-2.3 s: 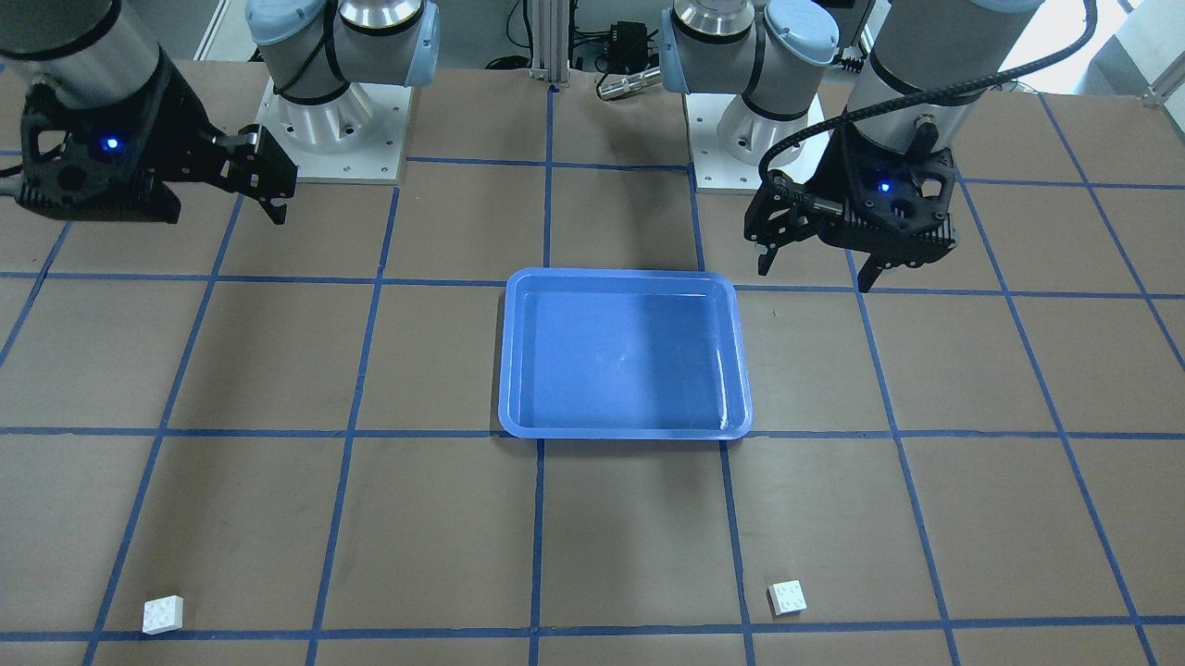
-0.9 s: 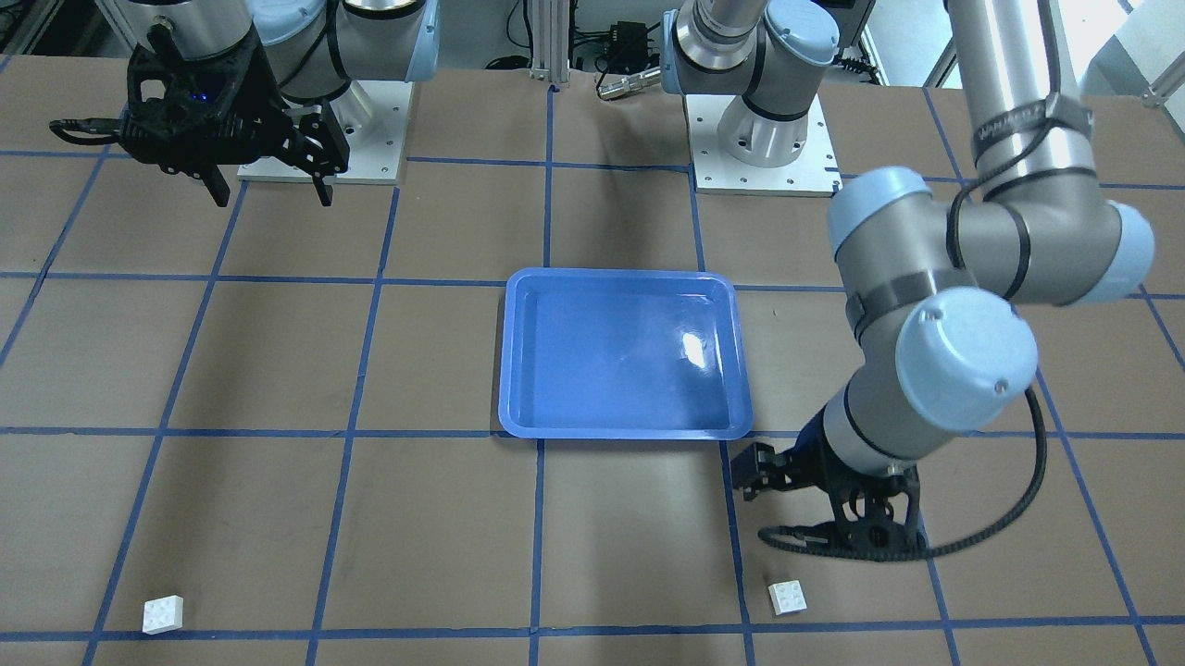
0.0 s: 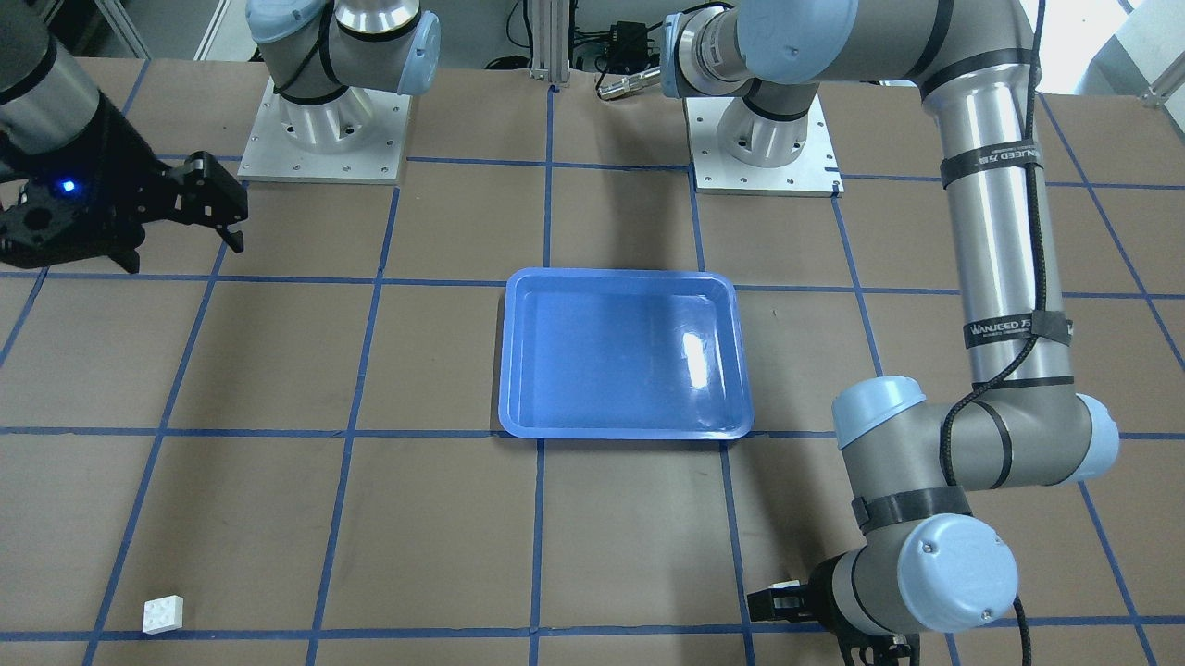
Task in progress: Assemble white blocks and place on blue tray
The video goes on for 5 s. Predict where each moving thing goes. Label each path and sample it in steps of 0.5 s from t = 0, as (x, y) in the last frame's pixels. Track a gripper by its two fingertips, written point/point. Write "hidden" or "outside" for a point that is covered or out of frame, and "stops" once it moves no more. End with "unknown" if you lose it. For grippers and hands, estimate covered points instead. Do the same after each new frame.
white block: (787, 598) (786, 594) (785, 591) (731, 506) hidden hidden hidden hidden hidden hidden (622, 344)
white block: (163, 614) (163, 614) (163, 614) (163, 614) (163, 614) (163, 614) (163, 614) (163, 614) (164, 612) (166, 610) (187, 597)
robot's left gripper: (834, 604)/(763, 609) (821, 591)/(763, 600) (798, 589)/(772, 593) (739, 511)/(712, 511) (686, 399)/(660, 397) (647, 358)/(623, 358) (641, 342)/(618, 343) (639, 342)/(616, 343) (654, 339)/(604, 341) (676, 344)/(612, 346) (696, 328)/(639, 329)
robot's right gripper: (235, 250)/(139, 270) (149, 341)/(60, 390) (102, 425)/(22, 502) (95, 484)/(30, 570) (96, 534)/(43, 623) (114, 573)/(74, 662) (135, 580)/(104, 664) (150, 579)/(128, 657) (158, 579)/(141, 653) (164, 586)/(151, 644) (170, 597)/(164, 629)

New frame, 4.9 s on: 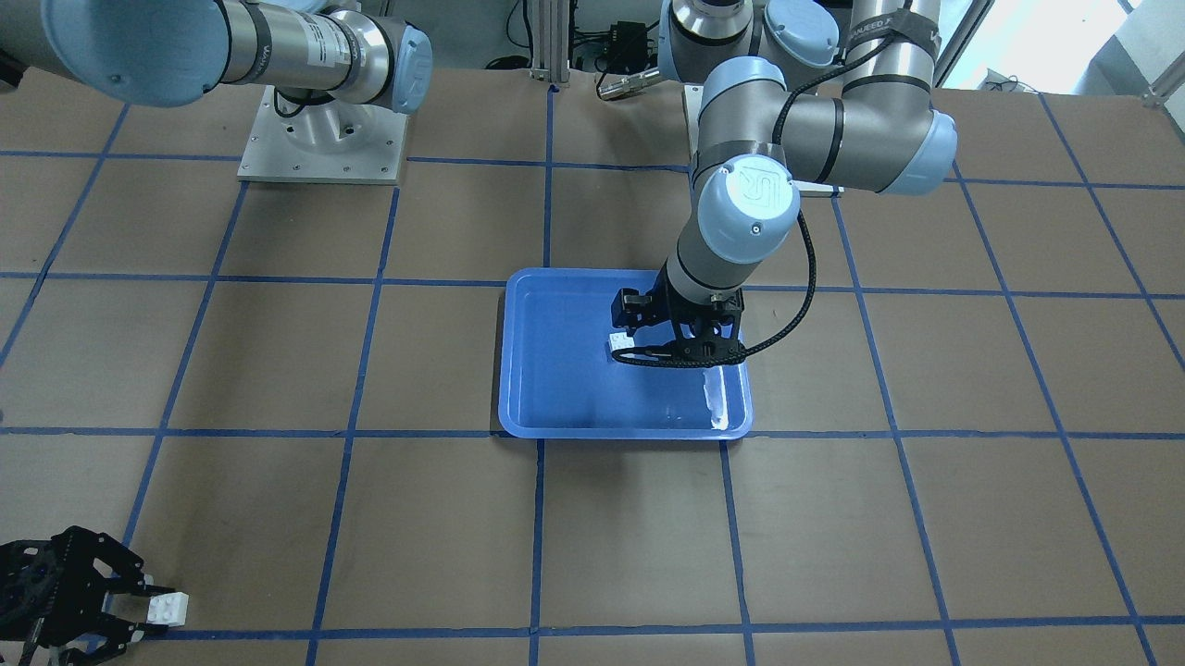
white block: (167, 609) (239, 567) (312, 526) (385, 480) (457, 419) (516, 378) (562, 348) (577, 351) (587, 351) (593, 349) (599, 348)
robot's left gripper: (691, 328)/(631, 330) (687, 328)/(636, 329) (670, 336)/(635, 336) (658, 340)/(655, 340) (653, 338)/(652, 338) stops
robot's right gripper: (170, 597)/(163, 630) (177, 584)/(169, 617) (276, 526)/(269, 560) (386, 466)/(381, 497) (463, 403)/(456, 429) (533, 358)/(530, 381) (559, 337)/(557, 358) (575, 343)/(574, 363) (586, 343)/(586, 363) (588, 344)/(587, 364) (597, 338)/(597, 358)

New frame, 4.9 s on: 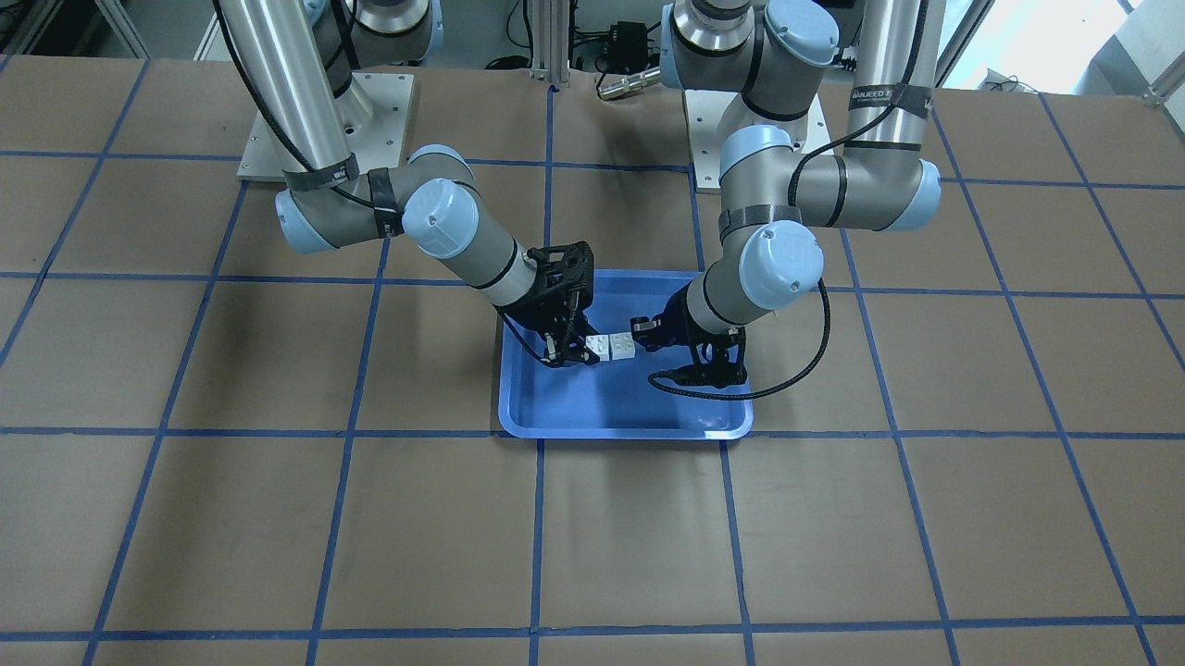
robot's left gripper: (648, 344)/(648, 344) (648, 344)/(648, 344) (648, 344)/(647, 344) (644, 349)/(644, 349) (637, 347)/(637, 347) (636, 347)/(636, 347) (650, 359)/(650, 359) (725, 350)/(724, 350) (819, 281)/(812, 280) (873, 227)/(821, 226) (869, 247)/(778, 245)
robot's right gripper: (595, 339)/(595, 359) (598, 336)/(598, 357) (599, 325)/(596, 364) (599, 316)/(590, 368) (604, 313)/(585, 368) (610, 320)/(579, 375) (571, 309)/(525, 362) (470, 291)/(403, 330) (399, 270)/(319, 289) (364, 230)/(277, 236) (316, 201)/(226, 200)

